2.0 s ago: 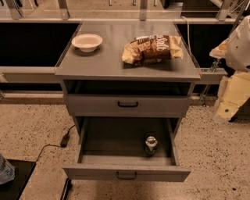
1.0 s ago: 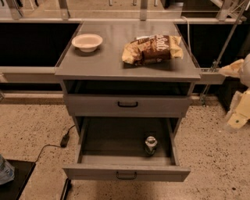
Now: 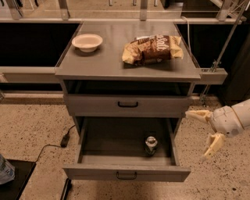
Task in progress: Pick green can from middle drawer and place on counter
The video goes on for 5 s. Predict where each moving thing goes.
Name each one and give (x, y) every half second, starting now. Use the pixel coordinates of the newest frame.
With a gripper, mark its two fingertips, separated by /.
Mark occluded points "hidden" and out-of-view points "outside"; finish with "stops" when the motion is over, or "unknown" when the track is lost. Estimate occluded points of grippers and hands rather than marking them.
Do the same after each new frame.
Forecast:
robot gripper: (186, 113)/(203, 159) (184, 119)/(193, 164) (182, 125)/(184, 169) (179, 128)/(177, 172) (177, 127)/(174, 171) (169, 125)/(164, 164) (170, 120)/(159, 157) (170, 122)/(157, 158) (167, 126)/(155, 160) (166, 130)/(154, 161) (161, 133)/(149, 162)

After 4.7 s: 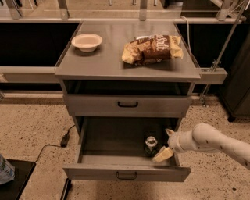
green soda can: (151, 145) (151, 145) (145, 146) (145, 146) (143, 148) (141, 150) (141, 149) (138, 145) (131, 133) (130, 123) (141, 117)
robot gripper: (166, 130)/(154, 161) (158, 135)/(146, 163) (150, 137)/(139, 164) (149, 139)/(138, 162) (146, 141)/(138, 158) (143, 144)/(138, 155) (143, 143)/(138, 154) (142, 138)/(137, 149) (135, 125)/(131, 137) (134, 114)/(130, 127) (143, 108)/(139, 121)

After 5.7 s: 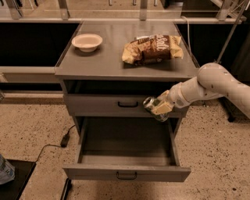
green soda can: (156, 109) (167, 106) (178, 103) (182, 100) (164, 87) (153, 72) (147, 63) (144, 57) (139, 54) (137, 54) (137, 53)
brown chip bag: (152, 50) (152, 50) (152, 50) (152, 50) (152, 50) (152, 50) (152, 50) (152, 50) (150, 49) (148, 47) (148, 46)
robot gripper: (155, 100)/(152, 112) (166, 96)/(161, 109) (177, 92)/(171, 107) (180, 88)/(174, 104) (162, 77)/(157, 92) (150, 60)/(145, 76) (144, 51)/(139, 67) (140, 44)/(135, 60) (135, 42)/(130, 58) (133, 43)/(129, 58) (133, 42)/(129, 58)

